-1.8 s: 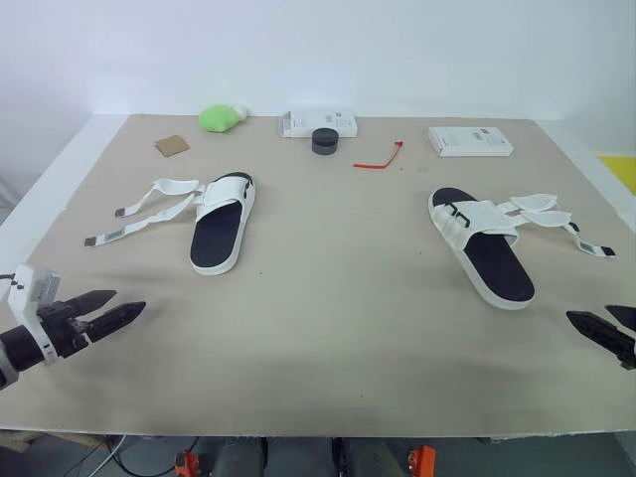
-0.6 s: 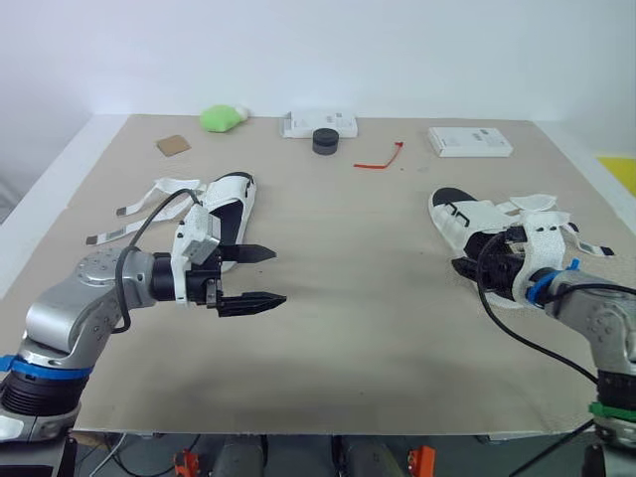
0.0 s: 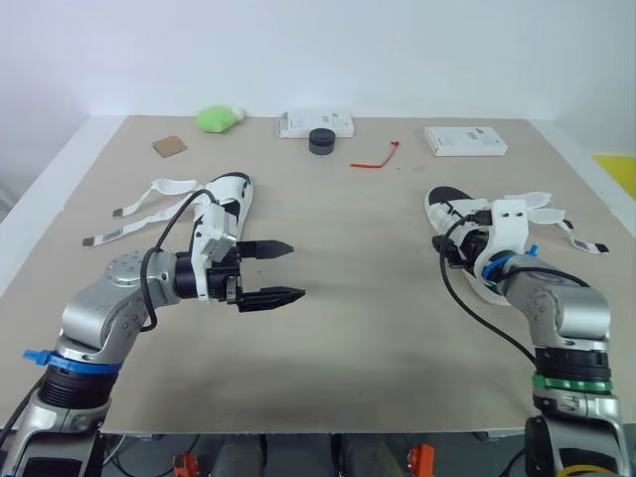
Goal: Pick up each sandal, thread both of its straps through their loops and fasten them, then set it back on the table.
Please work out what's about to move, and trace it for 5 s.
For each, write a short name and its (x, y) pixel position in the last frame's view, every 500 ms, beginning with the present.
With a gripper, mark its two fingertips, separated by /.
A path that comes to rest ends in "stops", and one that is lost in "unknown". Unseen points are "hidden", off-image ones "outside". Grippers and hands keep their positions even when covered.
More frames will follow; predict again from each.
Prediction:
white sandal with black sole: (488, 242) (483, 241) (473, 237) (463, 232) (412, 234) (352, 277) (360, 286) (362, 287) (374, 283) stops
left gripper: (294, 249)/(306, 292) (290, 240)/(307, 275) (292, 238)/(309, 273) (293, 236)/(311, 271) (271, 237)/(287, 271) (240, 247)/(258, 282) (246, 240)/(266, 273) (251, 250)/(269, 285) (274, 258)/(289, 296) (299, 256)/(313, 297) (299, 272)/(309, 315)
right gripper: (467, 224)/(433, 238) (458, 214)/(424, 231) (447, 216)/(422, 228) (436, 217)/(421, 226) (382, 235)/(376, 241) (338, 299)/(334, 308) (347, 308)/(344, 319) (353, 302)/(350, 339) (381, 294)/(377, 346) (400, 295)/(388, 351) (400, 293)/(388, 346)

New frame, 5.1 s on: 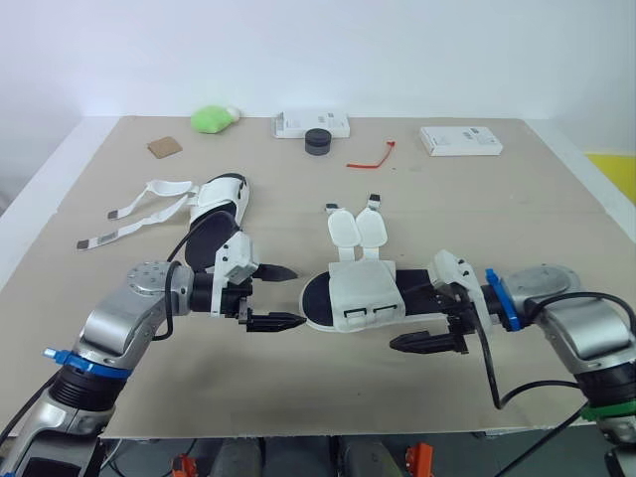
left gripper: (298, 276)/(307, 319) (318, 272)/(330, 317) (327, 291)/(331, 307) (330, 293)/(331, 298) (328, 291)/(329, 295) (326, 297)/(327, 301) (324, 301)/(325, 305) (323, 301)/(324, 305) stops
right gripper: (399, 292)/(389, 344) (416, 284)/(417, 321) (428, 274)/(423, 313) (432, 272)/(424, 313) (432, 273)/(425, 313) (437, 270)/(428, 309) (446, 254)/(431, 293) (432, 223)/(421, 247) (392, 206)/(399, 213) (367, 202)/(382, 216) (353, 201)/(367, 215)

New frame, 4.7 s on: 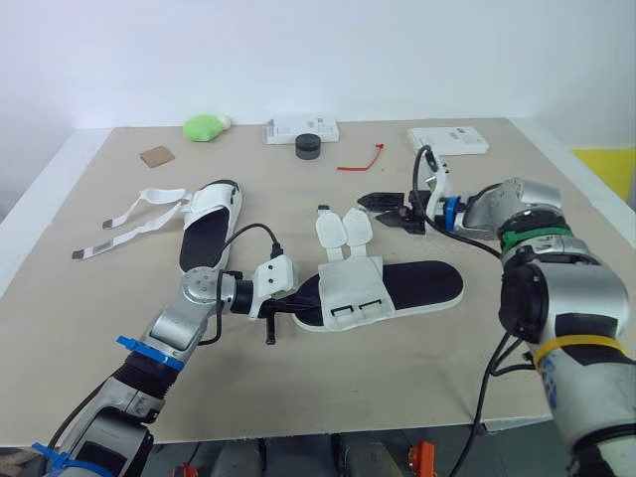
white sandal with black sole: (373, 283) (373, 283) (373, 283) (373, 285) (374, 288) (377, 295) (386, 316) (393, 330) (396, 326) (392, 310) (385, 301)
left gripper: (319, 303)/(320, 307) (319, 303)/(320, 307) (319, 303)/(320, 307) (319, 304)/(320, 308) (320, 304)/(321, 308) (320, 306)/(321, 310) (321, 313)/(322, 317) (325, 318)/(325, 322) stops
right gripper: (357, 201)/(375, 218) (350, 201)/(363, 213) (343, 201)/(351, 208) (341, 223)/(344, 228) (342, 260)/(340, 265) (344, 296)/(340, 302) (358, 307)/(360, 329) (380, 292)/(394, 340) (419, 315)/(433, 361) (416, 350)/(424, 403) (396, 257)/(409, 308)

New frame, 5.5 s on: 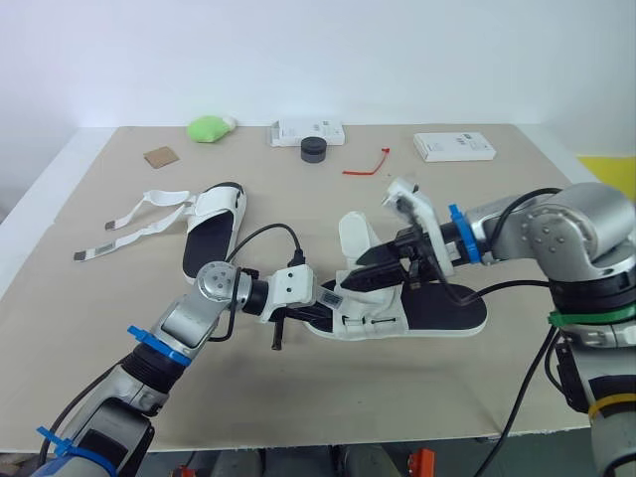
right gripper: (355, 262)/(340, 285) (341, 277)/(331, 297) (335, 286)/(328, 303) (333, 292)/(329, 303) (332, 297)/(329, 304) (337, 294)/(334, 300) (342, 291)/(340, 296) (346, 313)/(347, 320) (355, 323)/(366, 354) (371, 301)/(384, 348) (377, 282)/(383, 328)

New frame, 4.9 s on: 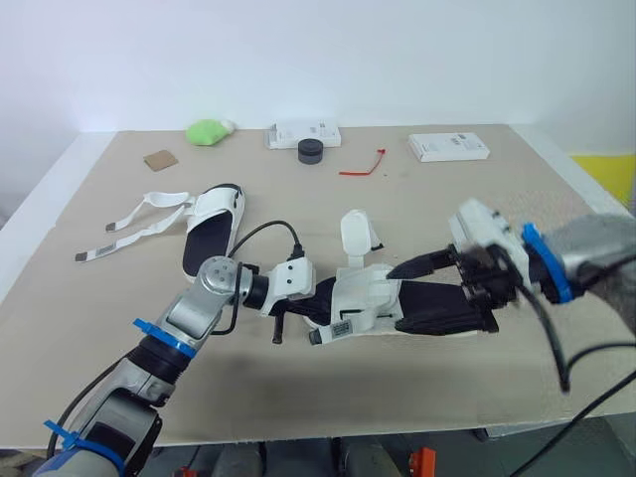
right gripper: (386, 277)/(395, 326) (345, 299)/(339, 334) (360, 311)/(362, 356) (375, 328)/(389, 376) (401, 353)/(426, 408) (431, 352)/(452, 406) (439, 347)/(438, 372) (418, 363)/(415, 395) (416, 363)/(415, 388) (414, 364)/(415, 381) (404, 362)/(405, 392)

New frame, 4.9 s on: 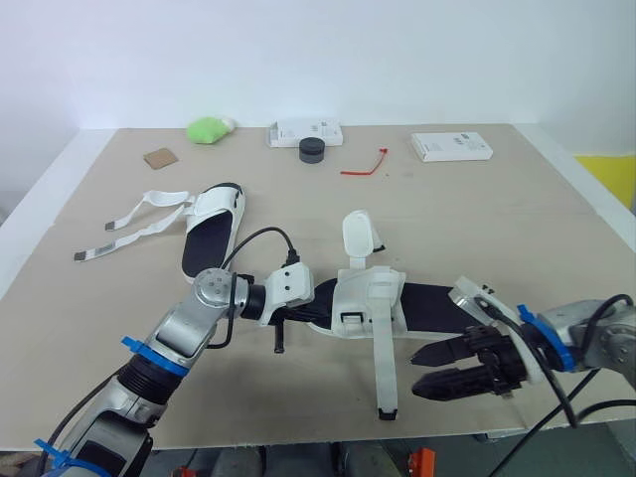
right gripper: (409, 361)/(411, 391) (383, 368)/(380, 399) (375, 383)/(373, 387) (384, 310)/(382, 314) (380, 264)/(378, 267) (376, 279)/(375, 282) (378, 284)/(377, 287) (380, 289)/(379, 292) (379, 291)/(378, 295) (379, 281)/(378, 284) (372, 277)/(371, 280)

